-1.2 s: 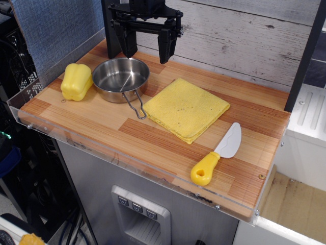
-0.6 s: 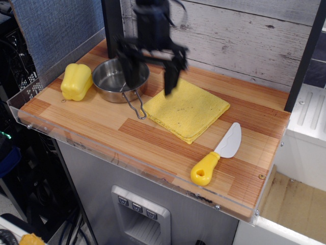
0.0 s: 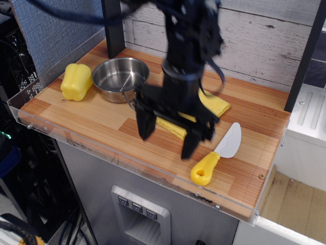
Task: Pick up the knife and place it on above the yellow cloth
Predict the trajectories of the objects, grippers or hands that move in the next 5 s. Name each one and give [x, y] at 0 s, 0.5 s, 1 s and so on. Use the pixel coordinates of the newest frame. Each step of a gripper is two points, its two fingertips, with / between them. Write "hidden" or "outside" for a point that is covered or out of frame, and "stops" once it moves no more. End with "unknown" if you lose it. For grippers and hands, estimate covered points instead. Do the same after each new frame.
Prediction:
toy knife with yellow handle: [218, 154] [218, 154] [218, 154] [218, 154] [218, 155] [222, 151] [216, 128] [195, 88] [192, 95] [191, 105] [191, 106]
black robot gripper: [144, 139]/[185, 158] [161, 158]/[203, 179] [177, 158]/[220, 176] [181, 167]/[222, 186] [187, 175]/[218, 190] [192, 173]/[215, 184] [185, 150]/[209, 160] [168, 111]/[191, 119] [169, 114]/[189, 122] [166, 115]/[191, 124] [156, 93]/[187, 102]

